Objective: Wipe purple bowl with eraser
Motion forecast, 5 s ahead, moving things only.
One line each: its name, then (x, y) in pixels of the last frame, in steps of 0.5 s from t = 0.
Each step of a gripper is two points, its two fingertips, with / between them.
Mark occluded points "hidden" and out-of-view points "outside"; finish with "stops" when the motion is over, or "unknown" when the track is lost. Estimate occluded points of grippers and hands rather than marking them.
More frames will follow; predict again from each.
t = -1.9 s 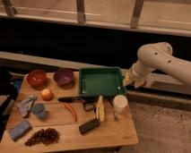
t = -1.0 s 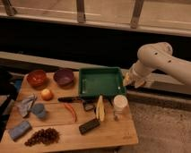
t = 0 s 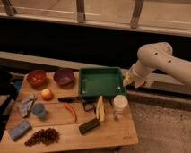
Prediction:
robot's right gripper: (124, 84)/(139, 86) (122, 84)/(137, 84) (112, 88)/(127, 86) (99, 96)/(113, 92) (92, 102)/(105, 95) (84, 110)/(96, 100) (84, 110)/(95, 101) (79, 115)/(88, 105) (74, 119)/(85, 104) (78, 122)/(87, 105) (80, 123)/(87, 105)

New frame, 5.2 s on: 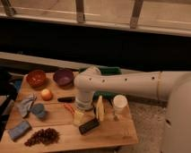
black eraser: (89, 126) (89, 126) (89, 126) (89, 126) (89, 126) (89, 126) (94, 124) (93, 128) (89, 115) (87, 107) (84, 98)
robot's right gripper: (79, 124)/(85, 105) (79, 131)/(84, 112) (83, 135)/(88, 116) (86, 134)/(92, 115) (86, 134)/(93, 115) (86, 135)/(92, 119) (88, 129)/(90, 124) (89, 126)/(89, 125) (85, 112)/(85, 111) (83, 105)/(84, 104) (81, 95)/(81, 94)

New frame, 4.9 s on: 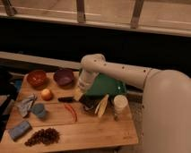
black eraser: (84, 100) (84, 91) (83, 82) (82, 82) (78, 76) (73, 72) (66, 69) (62, 70) (61, 71) (60, 73) (61, 78)
robot's right gripper: (81, 96)/(81, 96) (81, 86)/(81, 85) (79, 78)/(80, 77) (79, 79)/(80, 78) (76, 73)/(76, 72) (73, 68)/(73, 67) (64, 66)/(65, 65) (61, 66)/(62, 65) (55, 69)/(58, 63) (56, 73)/(62, 63) (56, 73)/(62, 63)

